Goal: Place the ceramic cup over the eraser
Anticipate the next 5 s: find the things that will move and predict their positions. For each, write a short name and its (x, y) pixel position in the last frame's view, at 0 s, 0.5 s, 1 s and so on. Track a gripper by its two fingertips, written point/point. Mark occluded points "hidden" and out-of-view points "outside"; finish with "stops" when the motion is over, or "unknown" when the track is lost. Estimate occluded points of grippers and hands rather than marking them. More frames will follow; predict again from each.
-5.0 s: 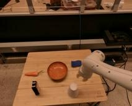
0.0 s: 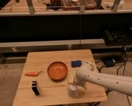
white ceramic cup: (73, 90) (73, 91) (74, 92) (74, 92) (74, 92) (74, 93) (74, 93) (73, 92) (63, 91) (50, 89) (36, 88)
robot's right gripper: (84, 88)/(69, 84) (84, 88)/(69, 84) (84, 88)/(69, 85) (83, 89)/(67, 86) (83, 92)/(67, 89) (77, 92)/(70, 91) (74, 92)/(73, 91) (73, 91)/(72, 91) (68, 86)/(66, 86) (51, 85)/(49, 85) (36, 86)/(35, 86)

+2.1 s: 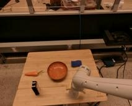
white ceramic cup: (74, 92) (74, 93) (74, 93) (72, 92) (61, 90) (47, 88) (35, 88) (29, 87) (30, 84) (32, 79) (36, 76)
robot's right gripper: (82, 92)/(68, 89) (76, 92)/(71, 91) (73, 92)/(72, 91) (72, 91)/(71, 91) (65, 85)/(64, 85) (47, 85)/(46, 85) (33, 86)/(32, 87) (28, 87)/(27, 87) (28, 83)/(26, 84) (29, 78)/(28, 78) (34, 74)/(33, 75)

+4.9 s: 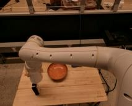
white ceramic cup: (36, 76) (38, 77) (39, 79) (38, 81) (37, 83) (35, 84) (33, 84) (33, 83) (34, 82) (36, 84) (37, 85)
robot's right gripper: (33, 74)/(32, 75) (36, 76)/(34, 76) (37, 77)/(36, 77) (36, 78)/(35, 79) (35, 80)/(34, 81) (33, 81)/(32, 82) (32, 82)/(31, 82) (31, 81)/(30, 82) (33, 79)/(30, 81) (39, 79)/(27, 85) (42, 80)/(28, 87)

